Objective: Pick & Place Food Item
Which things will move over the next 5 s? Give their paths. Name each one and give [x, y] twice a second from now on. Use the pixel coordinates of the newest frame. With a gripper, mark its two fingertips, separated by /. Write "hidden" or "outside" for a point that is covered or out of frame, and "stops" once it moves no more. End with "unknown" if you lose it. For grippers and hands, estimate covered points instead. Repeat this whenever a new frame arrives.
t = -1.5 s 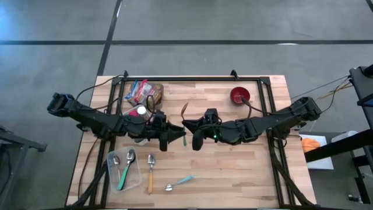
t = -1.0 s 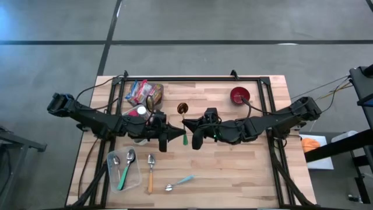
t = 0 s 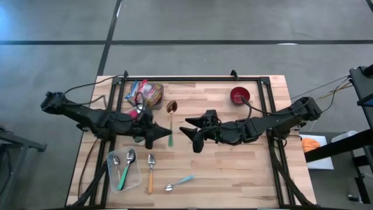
green-handled gold spoon: [171, 123] [153, 140] [135, 157] [126, 166] stops
robot's left gripper: [173, 132]/[173, 132] [141, 150]/[141, 150] [123, 169]/[123, 169] [120, 171]/[120, 171] [120, 174]/[120, 174] [121, 177]/[121, 177] [122, 175]/[122, 175] [120, 175]/[123, 176] [123, 174]/[131, 176] [144, 165]/[150, 167] [148, 169]/[154, 172]
robot's right gripper: [180, 127]/[185, 120] [183, 129]/[189, 122] [184, 130]/[190, 122] [184, 131]/[189, 123] [184, 131]/[189, 123] [183, 131]/[189, 123] [183, 132]/[189, 123] [183, 132]/[189, 124] [183, 134]/[188, 125] [183, 136]/[188, 127] [183, 138]/[187, 128]

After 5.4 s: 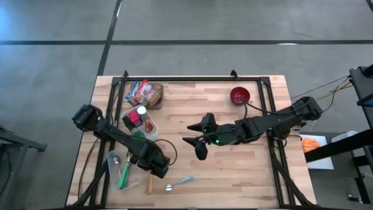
wooden-handled spoon: [151, 173] [150, 173] [152, 173] [153, 173] [154, 173] [155, 173] [155, 172] [156, 170] [157, 167] [152, 160] [145, 153]
robot's left gripper: [147, 170]/[153, 173] [148, 171]/[152, 174] [154, 168]/[155, 169] [165, 162]/[165, 163] [162, 163]/[163, 166] [161, 162]/[164, 170] [162, 163]/[164, 172] [162, 167]/[162, 168] [164, 168]/[164, 168] [165, 163]/[165, 163] [140, 151]/[140, 151]

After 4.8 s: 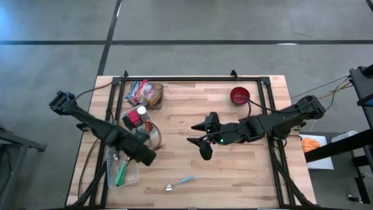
wooden-handled spoon: [145, 153] hidden hidden hidden hidden hidden hidden [126, 166] stops
robot's left gripper: [151, 153]/[151, 153] [132, 154]/[132, 154] [128, 156]/[128, 156] [127, 156]/[127, 156] [124, 153]/[124, 153] [127, 156]/[127, 156] [128, 157]/[128, 157] [126, 159]/[130, 160] [133, 163]/[138, 168] [164, 161]/[166, 169] [183, 168]/[185, 176]
robot's right gripper: [187, 139]/[191, 128] [188, 139]/[191, 128] [188, 139]/[191, 128] [187, 138]/[191, 128] [187, 138]/[191, 128] [187, 136]/[191, 126] [186, 134]/[191, 125] [186, 134]/[191, 125] [187, 137]/[191, 128] [190, 136]/[194, 127] [200, 136]/[203, 127]

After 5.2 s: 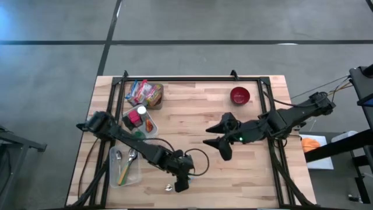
robot's left gripper: [188, 170]/[189, 179] [190, 172]/[192, 181] [188, 176]/[189, 184] [187, 176]/[188, 183] [188, 180]/[188, 181] [180, 177]/[180, 177] [171, 177]/[168, 184] [172, 177]/[169, 186] [174, 176]/[172, 184] [173, 183]/[172, 185] [172, 184]/[172, 184]
robot's right gripper: [203, 141]/[206, 131] [208, 150]/[210, 139] [208, 150]/[210, 139] [209, 151]/[211, 140] [210, 154]/[211, 143] stops

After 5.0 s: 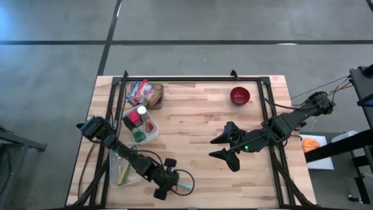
blue-handled spoon: [177, 184] [169, 180] [167, 177] [149, 174] [131, 170] [126, 168] stops
robot's left gripper: [172, 184]/[172, 184] [166, 179]/[166, 179] [163, 176]/[163, 176] [148, 166]/[148, 166] [130, 162]/[130, 162] [120, 160]/[120, 160] [119, 159]/[119, 159] [122, 161]/[122, 161] [124, 162]/[124, 162] [125, 165]/[125, 165] [128, 167]/[125, 167]

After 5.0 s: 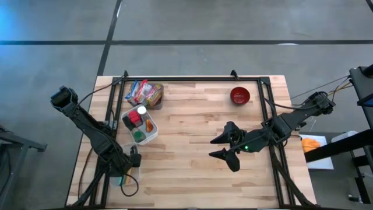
robot's left gripper: [128, 167]/[125, 167] [132, 167]/[123, 169] [141, 166]/[134, 175] [145, 141]/[141, 151] [146, 103]/[146, 110] [147, 106]/[148, 113] [142, 107]/[143, 113] [141, 112]/[142, 118] [146, 120]/[146, 126] stops
robot's right gripper: [209, 155]/[210, 144] [209, 155]/[210, 144] [209, 155]/[211, 144] [210, 155]/[210, 143] [215, 142]/[213, 128] [244, 117]/[241, 104] [256, 118]/[252, 107] [257, 121]/[253, 110] [249, 131]/[244, 121] [241, 137]/[238, 126] [239, 138]/[236, 127]

